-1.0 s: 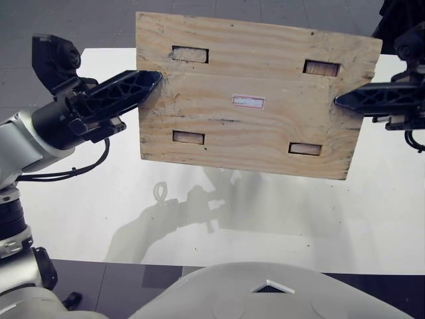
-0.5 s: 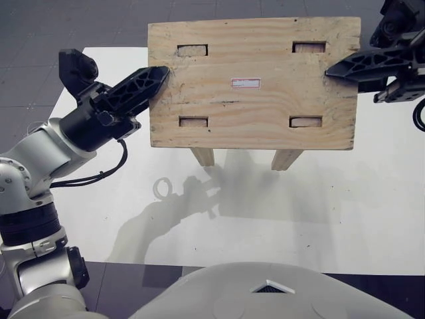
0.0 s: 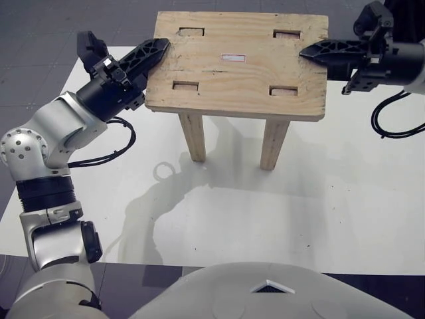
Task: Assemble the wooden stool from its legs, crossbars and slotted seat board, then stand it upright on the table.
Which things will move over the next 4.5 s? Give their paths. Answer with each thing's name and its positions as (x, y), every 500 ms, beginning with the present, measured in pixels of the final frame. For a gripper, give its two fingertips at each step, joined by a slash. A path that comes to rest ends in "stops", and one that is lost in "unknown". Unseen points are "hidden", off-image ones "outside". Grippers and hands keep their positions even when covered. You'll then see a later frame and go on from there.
wooden stool: (236, 80) (242, 86) (252, 84) (254, 84) (254, 84) (254, 84) (254, 84) (255, 86) (259, 91) (262, 96)
left gripper: (169, 42)/(165, 58) (175, 44)/(171, 61) (154, 54)/(153, 72) (160, 60)/(159, 78) (143, 39)/(140, 52) outside outside outside outside (85, 45)/(120, 44)
right gripper: (299, 53)/(300, 69) (295, 47)/(296, 64) (307, 47)/(306, 76) (330, 37)/(315, 78) (362, 11)/(364, 27) outside outside outside outside (394, 11)/(424, 15)

